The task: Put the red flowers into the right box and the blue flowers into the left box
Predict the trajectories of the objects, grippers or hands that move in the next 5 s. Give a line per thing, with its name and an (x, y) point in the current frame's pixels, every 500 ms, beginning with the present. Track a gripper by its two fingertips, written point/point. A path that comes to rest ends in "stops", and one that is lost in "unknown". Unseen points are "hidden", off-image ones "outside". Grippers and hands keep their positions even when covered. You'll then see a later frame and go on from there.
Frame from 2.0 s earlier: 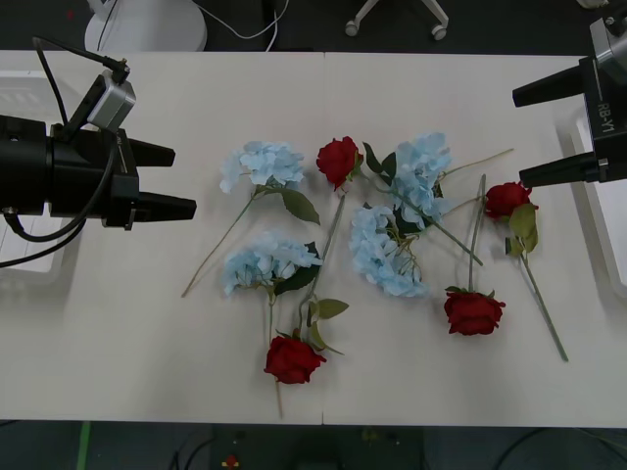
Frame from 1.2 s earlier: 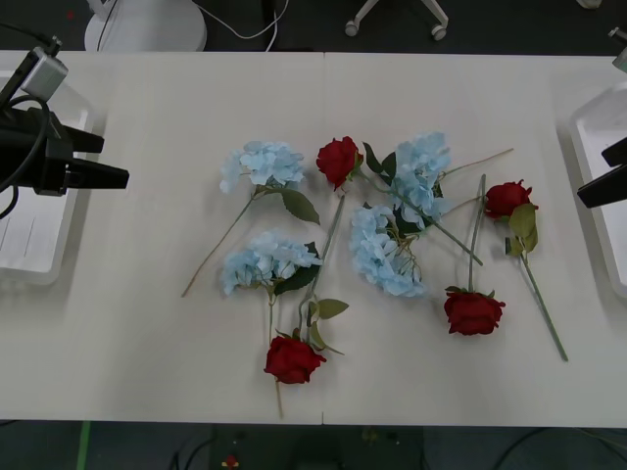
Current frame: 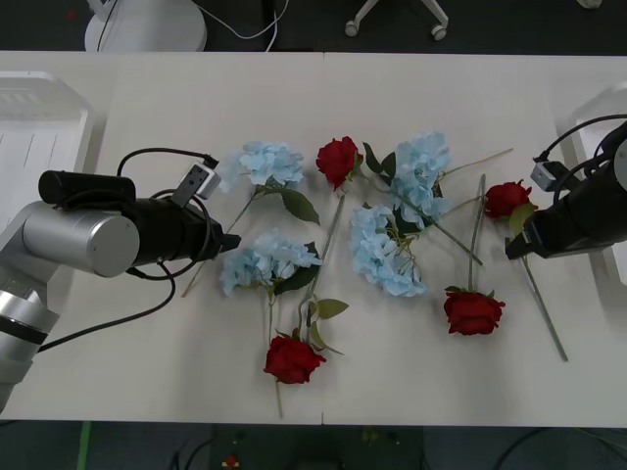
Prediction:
blue hydrangea: (259, 190) (259, 190) (259, 190) (255, 184) (120, 117) hidden hidden hidden (4, 168) hidden (4, 168)
red rose: (520, 235) (520, 235) (520, 235) (520, 235) (520, 235) (520, 235) (515, 235) (528, 188) hidden hidden (623, 144)
robot's left gripper: (236, 239)/(198, 212) (255, 241)/(218, 216) (256, 226)/(234, 212) (245, 215)/(244, 215) (138, 127)/(138, 127) outside outside outside outside (39, 92)/(3, 105) (191, 160)/(154, 163)
robot's right gripper: (513, 254)/(564, 247) (507, 270)/(557, 263) (496, 271)/(545, 263) (493, 273)/(542, 266) (494, 272)/(542, 266) (504, 274)/(535, 270) (519, 270)/(519, 270) (529, 221)/(530, 221) outside outside outside

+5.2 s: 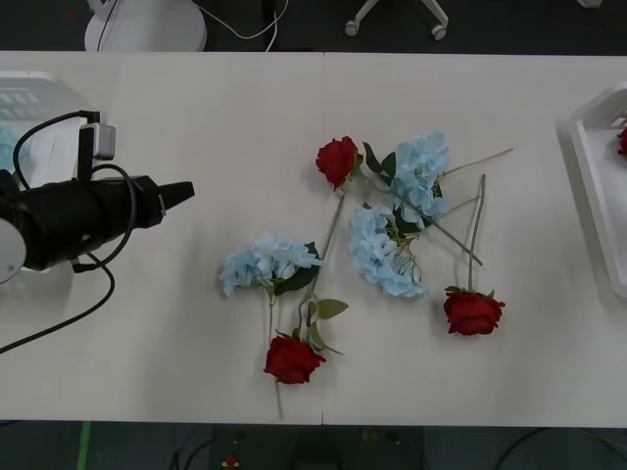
blue hydrangea: (271, 282) (271, 282) (271, 282) (271, 282) (271, 282) (271, 282) (271, 282) (249, 252) (221, 216) (171, 170) (33, 90)
blue hydrangea: (427, 180) (427, 180) (427, 180) (427, 180) (427, 180) (428, 183) (428, 183) (426, 180) (423, 177) (424, 155) (440, 58)
robot's left gripper: (188, 189)/(148, 191) (175, 245)/(125, 234) (218, 283)/(167, 272) (243, 316)/(194, 304) (265, 314)/(217, 300) (280, 317)/(233, 301) (299, 326)/(253, 306) (287, 309)/(268, 301) (260, 281)/(259, 280) (180, 190)/(180, 190) (19, 106)/(19, 106)
robot's right gripper: outside (619, 143)/outside (538, 152)/(541, 104) (495, 174)/(497, 129) (479, 185)/(478, 141) (456, 191)/(456, 153) (454, 193)/(452, 164) (450, 192)/(448, 170) (445, 185)/(445, 184) (450, 161)/(450, 160) (464, 94)/(464, 94)

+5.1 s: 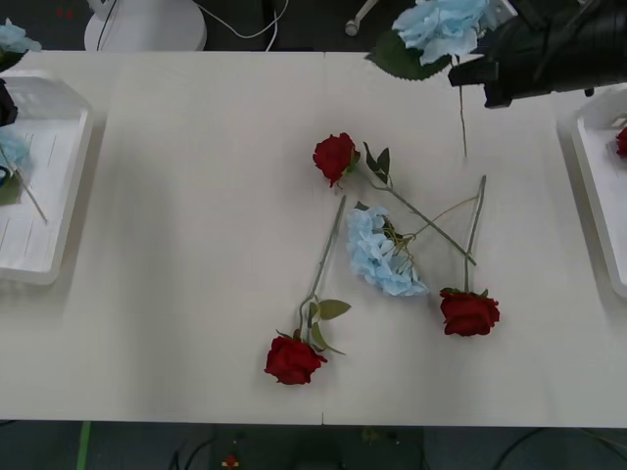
blue hydrangea: (6, 73) hidden (4, 235) (4, 235) (4, 235) (4, 235) hidden hidden hidden hidden hidden
blue hydrangea: (443, 39) (315, 20) (224, 27) (153, 36) (122, 40) (118, 39) (118, 39) (118, 38) (118, 36) (114, 37) hidden
robot's left gripper: outside outside outside outside (56, 111)/(20, 117) (63, 172)/(50, 161) (131, 183)/(128, 170) (169, 163)/(162, 151) (180, 147)/(179, 146) (180, 145)/(180, 145) (134, 131)/(134, 131)
robot's right gripper: (451, 74)/(452, 74) (324, 48)/(324, 47) (226, 55)/(226, 54) (158, 81)/(159, 81) (133, 85)/(133, 85) (132, 83)/(133, 83) (132, 83)/(133, 83) (132, 82)/(132, 82) (131, 80)/(132, 80) (127, 74)/(146, 66) (123, 80)/(176, 51)

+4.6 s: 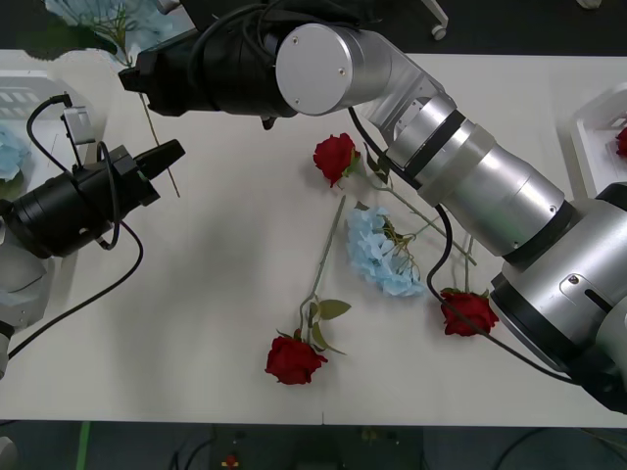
robot's left gripper: (180, 145)/(180, 144) (109, 126)/(109, 126) outside outside outside outside outside (5, 90)/outside (123, 120)/(90, 158) (196, 186)/(164, 228) (215, 215)/(199, 271)
robot's right gripper: (125, 72)/(153, 59) (149, 94)/(196, 60) (357, 148)/(361, 88) (500, 184)/(479, 123) (533, 207)/(521, 150) (499, 168)/(558, 204) (494, 151)/(491, 202) (490, 175)/(462, 202) (522, 250)/(490, 275) (517, 239)/(481, 261) (491, 243)/(455, 265)

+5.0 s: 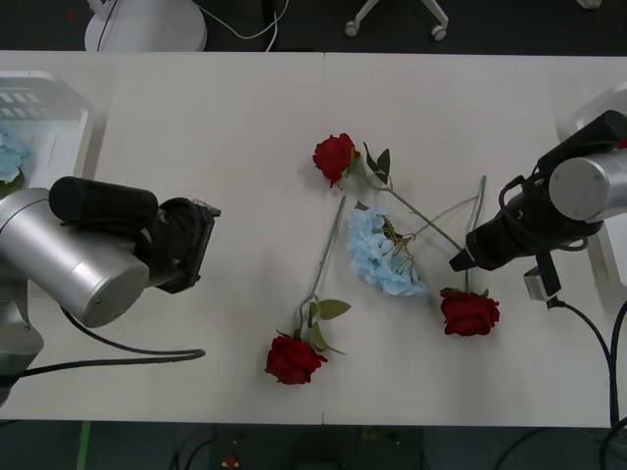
red rose: (469, 288) (469, 288) (468, 287) (470, 288) (481, 292) (491, 296) (529, 293) (575, 288) hidden hidden hidden
red rose: (307, 323) (307, 323) (307, 323) (307, 323) (306, 323) (306, 323) (300, 326) (294, 330) stops
red rose: (368, 176) (368, 176) (368, 176) (370, 176) (375, 176) (380, 176) stops
robot's left gripper: (215, 215)/(199, 271) (232, 208)/(234, 269) (270, 237)/(271, 299) (298, 257)/(300, 318) (314, 267)/(319, 324) (305, 285)/(313, 342) (289, 287)/(297, 343) (272, 295)/(280, 350) (276, 302)/(284, 357) (272, 301)/(283, 355) (276, 290)/(288, 344)
robot's right gripper: (491, 243)/(455, 265) (476, 239)/(439, 260) (477, 241)/(440, 262) (470, 241)/(434, 262) (457, 248)/(451, 252) (453, 261)/(453, 261) (505, 269)/(505, 270) (571, 286)/(572, 287) outside outside outside

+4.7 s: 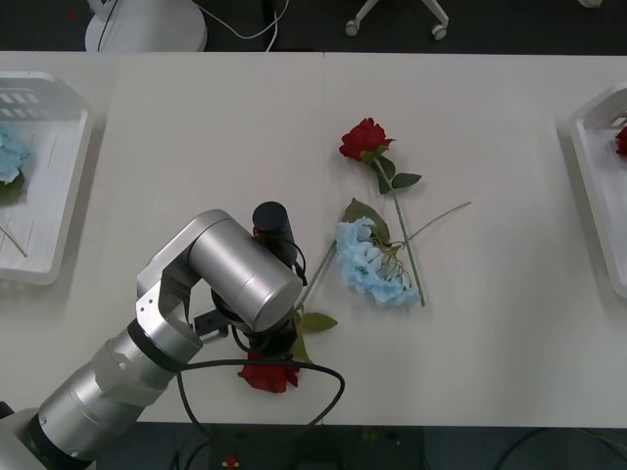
red rose: (291, 333) (290, 332) (290, 331) (290, 331) (289, 332) (283, 336) (270, 334) (222, 308) (135, 226) (159, 165) (232, 153)
red rose: (383, 175) (383, 175) (383, 175) (383, 175) (383, 175) (383, 175) (383, 175) (383, 175) (384, 176) (405, 169) (464, 133)
robot's left gripper: (274, 299)/(285, 352) (269, 284)/(278, 342) (272, 263)/(282, 324) (281, 283)/(293, 339) (281, 290)/(295, 344) (275, 307)/(286, 355) (278, 330)/(279, 333) (247, 316)/(247, 317) (135, 225)/(135, 226) (158, 170)/(158, 170) (235, 144)/(235, 145)
robot's right gripper: outside outside outside outside (511, 155)/(559, 140) (411, 151)/(462, 136) (372, 182)/(421, 168) (369, 192)/(417, 182) (382, 190)/(402, 186) (390, 192)/(391, 192) (511, 128)/(512, 128)

